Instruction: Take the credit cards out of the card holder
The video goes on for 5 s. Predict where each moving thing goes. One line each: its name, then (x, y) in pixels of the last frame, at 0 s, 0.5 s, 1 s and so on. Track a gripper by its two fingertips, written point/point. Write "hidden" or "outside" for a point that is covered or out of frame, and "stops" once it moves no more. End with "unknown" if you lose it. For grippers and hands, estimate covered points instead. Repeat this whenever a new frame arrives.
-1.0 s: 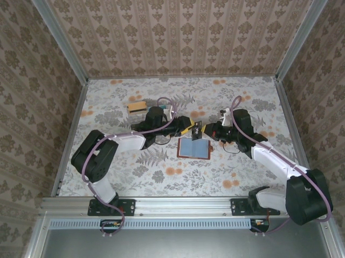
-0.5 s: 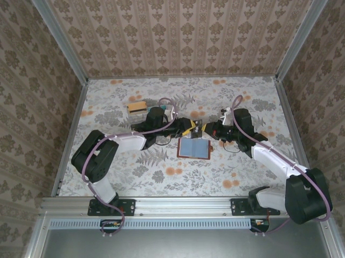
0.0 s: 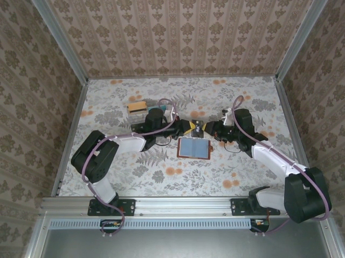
black credit card: (197, 129) hidden hidden hidden hidden hidden hidden hidden (140, 125) stops
robot's left gripper: (194, 127)/(194, 127) (185, 127)/(185, 127) (156, 123)/(157, 123) (140, 125)/(140, 125) (142, 126)/(142, 126) (141, 126)/(141, 126) (139, 117)/(140, 122) (138, 118)/(140, 123) (137, 115)/(142, 125) (136, 116)/(141, 126) (133, 112)/(139, 122)
robot's right gripper: (202, 128)/(205, 130) (201, 129)/(213, 136) (203, 127)/(215, 133) stops

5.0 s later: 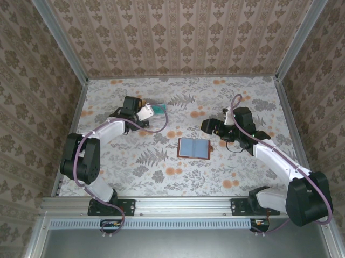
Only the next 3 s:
robot's left gripper: (133, 112)/(139, 122) (130, 105)/(138, 116) (115, 106)/(136, 113) (95, 133)/(116, 128) (91, 137)/(111, 132) (102, 125)/(121, 124) (104, 123)/(122, 122)
robot's right gripper: (201, 126)/(214, 132) (201, 126)/(214, 131) (202, 129)/(216, 134) (219, 123)/(237, 129) (229, 117)/(249, 118) (234, 119)/(253, 120) (232, 118)/(250, 118)

